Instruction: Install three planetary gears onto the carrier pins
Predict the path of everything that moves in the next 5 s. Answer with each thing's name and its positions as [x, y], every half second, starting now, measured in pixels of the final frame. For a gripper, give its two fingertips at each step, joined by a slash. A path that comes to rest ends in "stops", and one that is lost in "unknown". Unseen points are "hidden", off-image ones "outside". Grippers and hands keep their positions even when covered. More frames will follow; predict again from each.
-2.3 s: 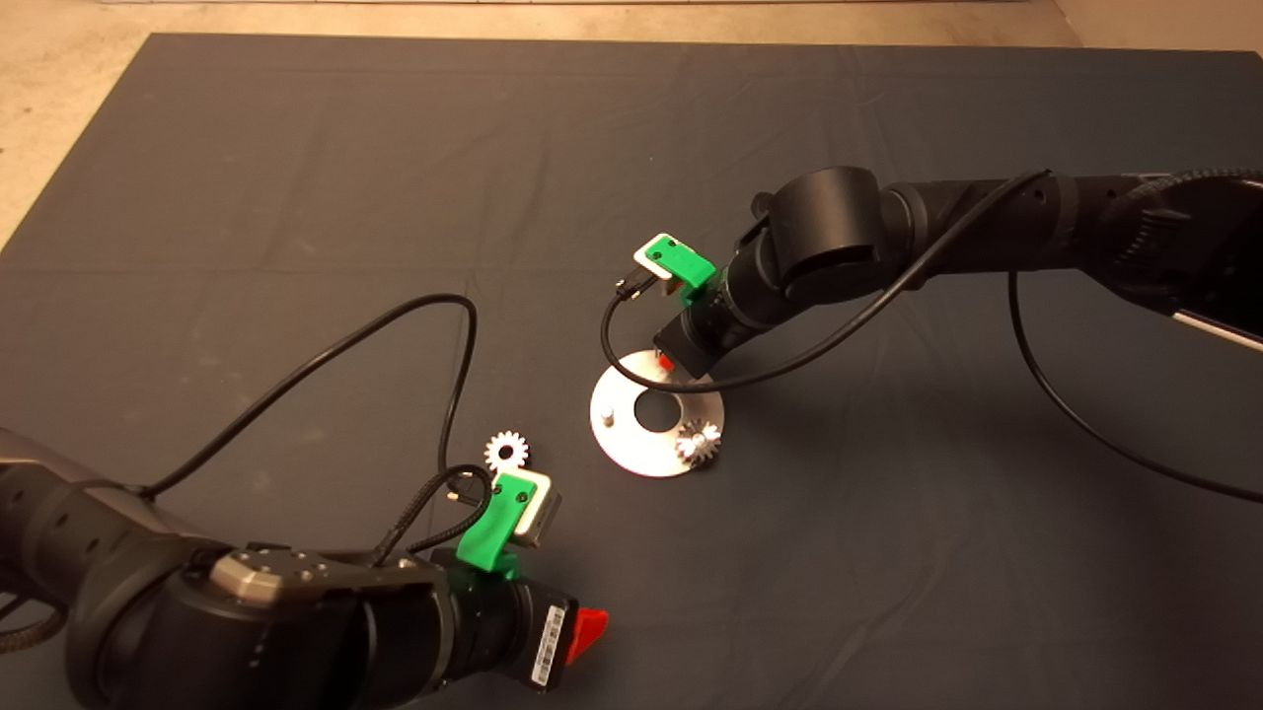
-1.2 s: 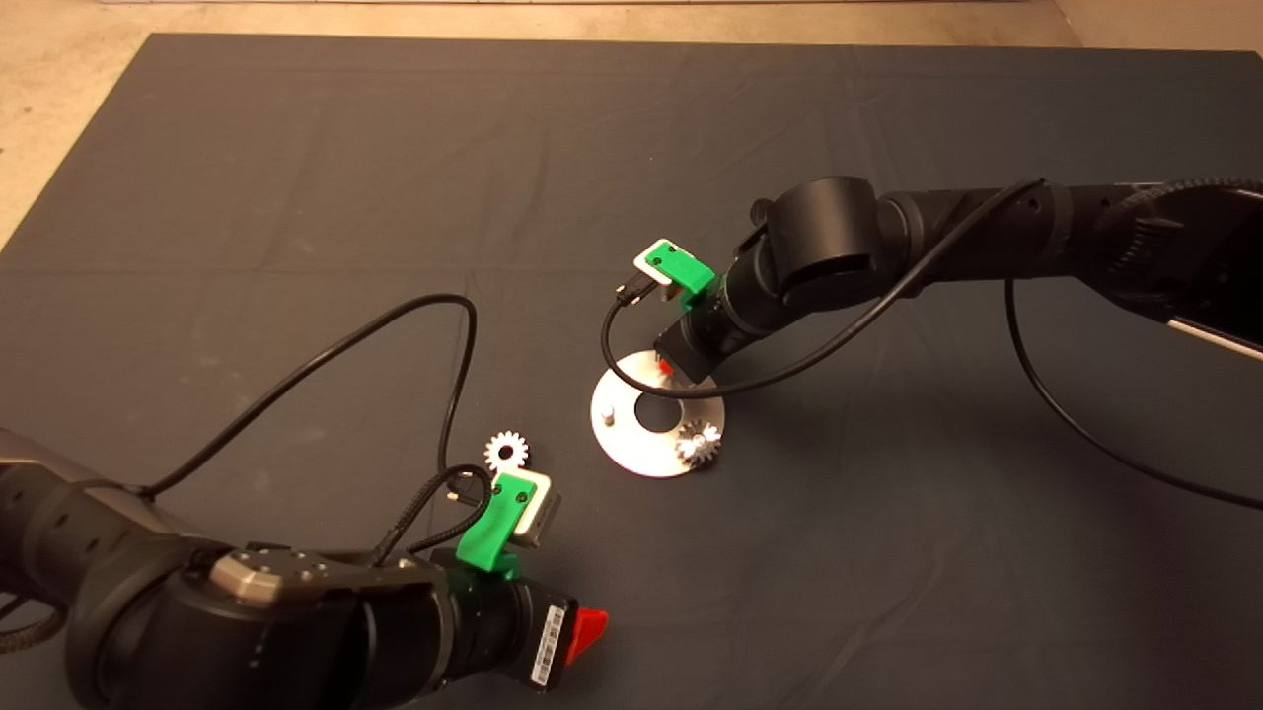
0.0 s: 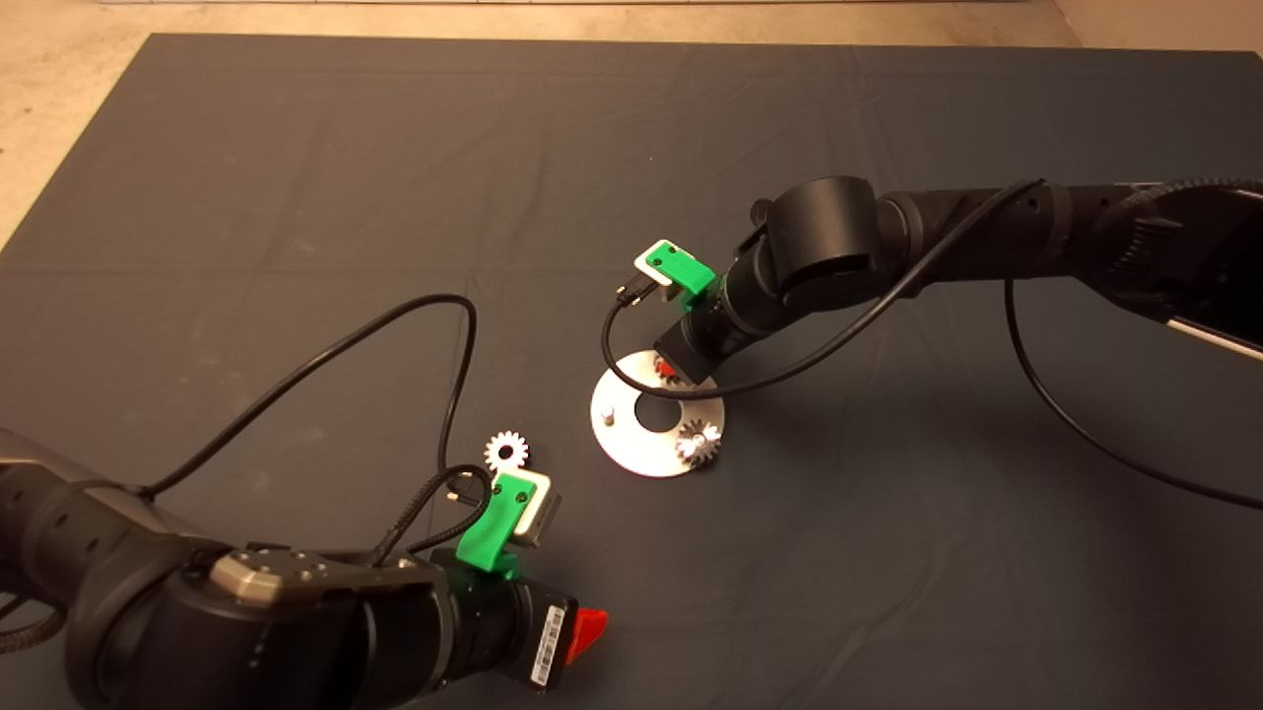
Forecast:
robot's left gripper: [519, 590]/[592, 617] [519, 590]/[592, 617] [519, 590]/[592, 617] [519, 590]/[592, 617] [520, 590]/[593, 617] [520, 589]/[593, 619] [498, 574]/[565, 615] [459, 506]/[523, 552] [404, 470]/[467, 516] [409, 482]/[471, 528] [408, 466]/[470, 508]
robot's right gripper: [666, 364]/[690, 342] [661, 367]/[692, 340] [660, 372]/[694, 342] [671, 388]/[713, 347] [842, 424]/[886, 380] [935, 486]/[982, 442] [925, 490]/[973, 449] [926, 523]/[972, 482] [921, 525]/[966, 483] [916, 537]/[959, 495] [915, 543]/[958, 501]

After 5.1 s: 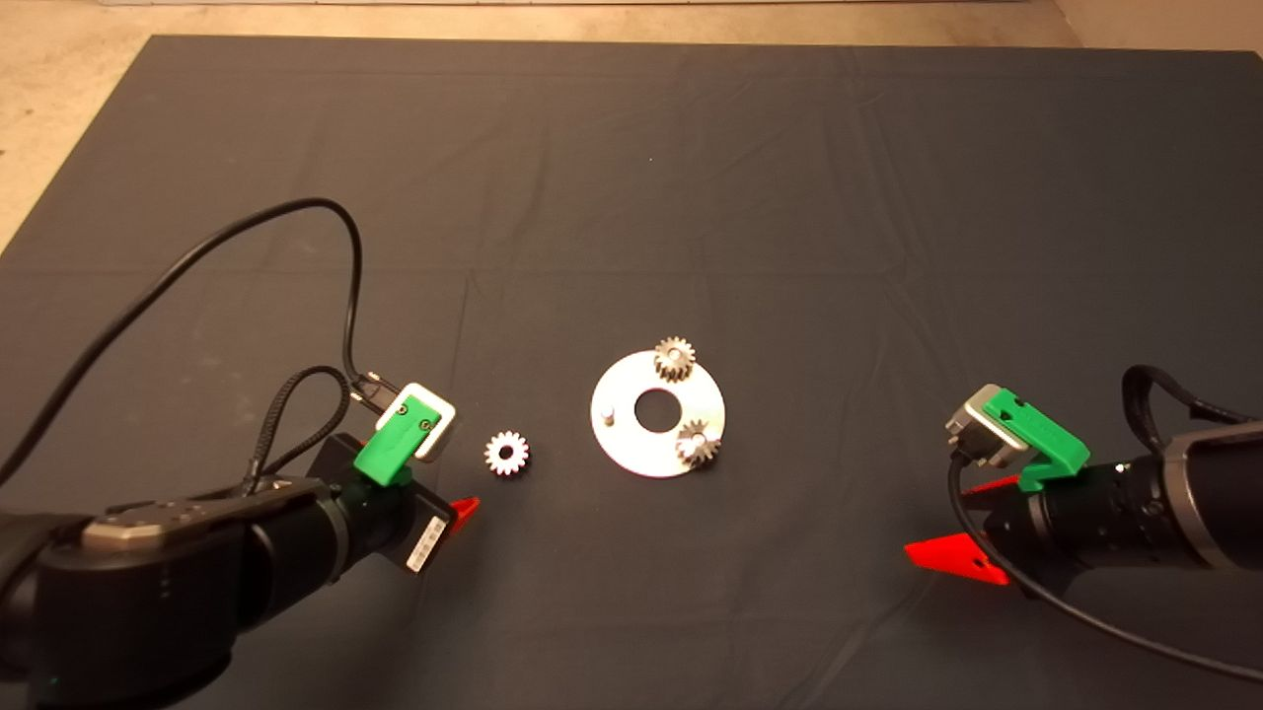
robot's left gripper: [405, 458]/[467, 498] [422, 448]/[483, 487] [454, 449]/[514, 489] [466, 452]/[526, 490] [470, 442]/[529, 478] [469, 440]/[528, 475] [461, 438]/[520, 471] [467, 443]/[525, 475] [478, 450]/[533, 481] [486, 452]/[532, 479] [491, 454]/[527, 475]
robot's right gripper: [915, 544]/[958, 502] [914, 554]/[956, 511] [915, 554]/[957, 511] [923, 553]/[965, 511] [922, 563]/[965, 521] [922, 566]/[965, 524] [922, 569]/[964, 526] [923, 569]/[965, 526] [930, 572]/[973, 531] [939, 579]/[981, 537] [945, 580]/[987, 538]

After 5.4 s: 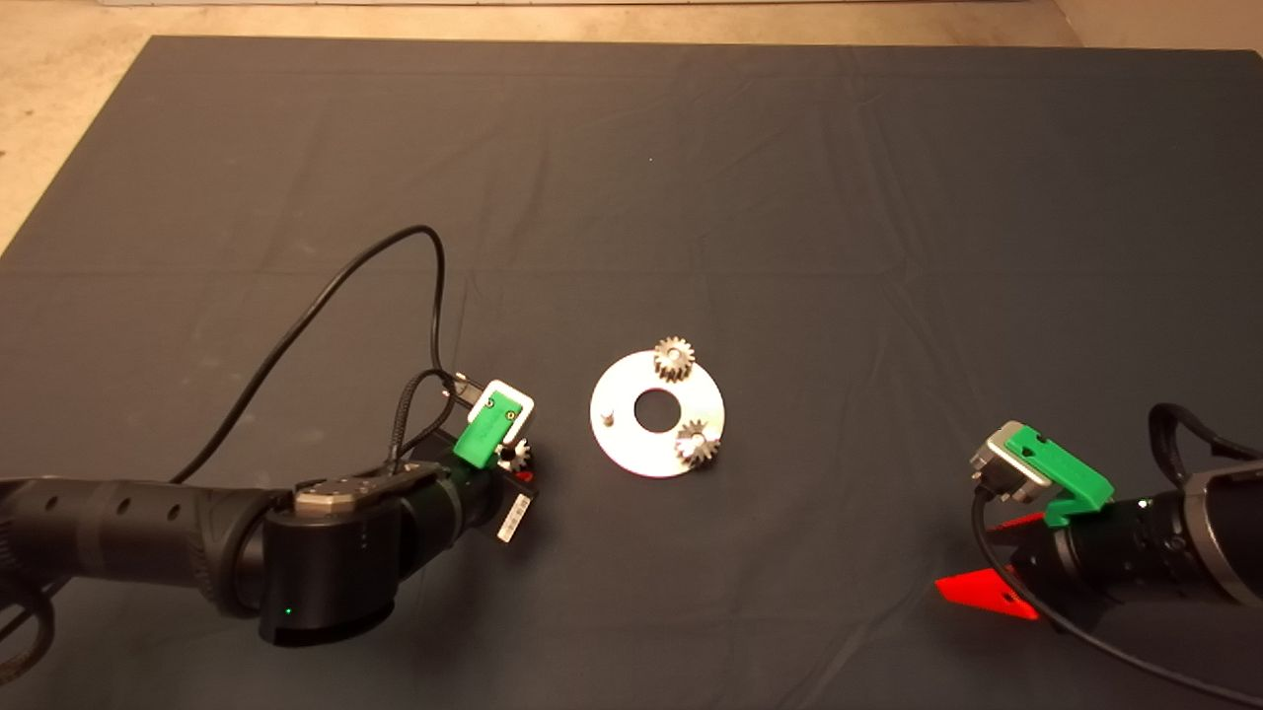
small silver gear: [511, 454] [511, 454] [504, 455] [520, 455] [539, 454] [573, 433] [593, 416] [596, 411] stops
robot's left gripper: [493, 456]/[523, 473] [495, 456]/[521, 471] [492, 457]/[513, 469] [484, 469]/[502, 480] [524, 452]/[543, 465] [570, 432]/[588, 446] [574, 413]/[591, 426] [578, 407]/[594, 420] [589, 408]/[605, 421] stops
robot's right gripper: [945, 580]/[987, 538] [948, 584]/[991, 543] [953, 584]/[996, 543] [959, 590]/[1002, 549] [966, 605]/[1008, 563] [965, 605]/[1006, 563] [967, 605]/[1009, 563] [971, 604]/[1012, 562] [977, 603]/[1019, 563] [981, 603]/[1023, 562] [989, 603]/[1032, 562]

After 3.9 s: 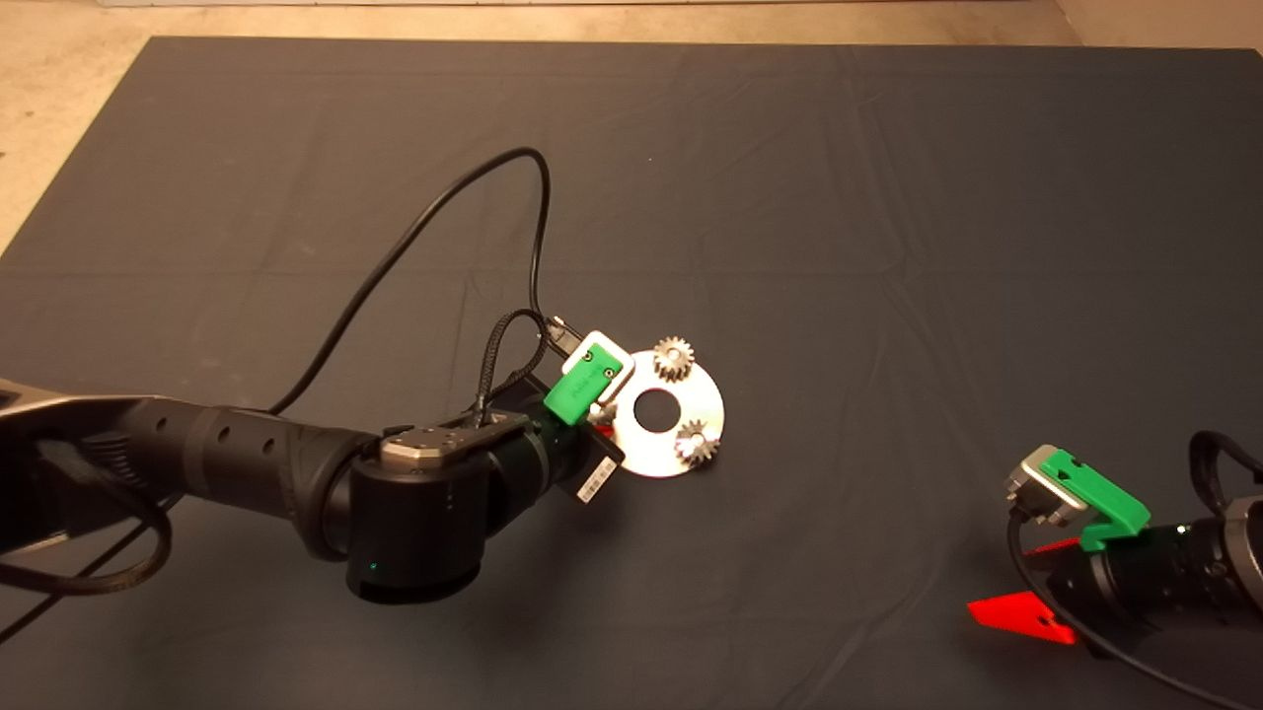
robot's right gripper: [977, 603]/[1019, 563] [979, 603]/[1021, 563] [988, 603]/[1031, 562] [989, 603]/[1032, 562] [992, 602]/[1035, 562] [992, 602]/[1035, 562] [1000, 603]/[1044, 563] [1004, 603]/[1048, 562] stops

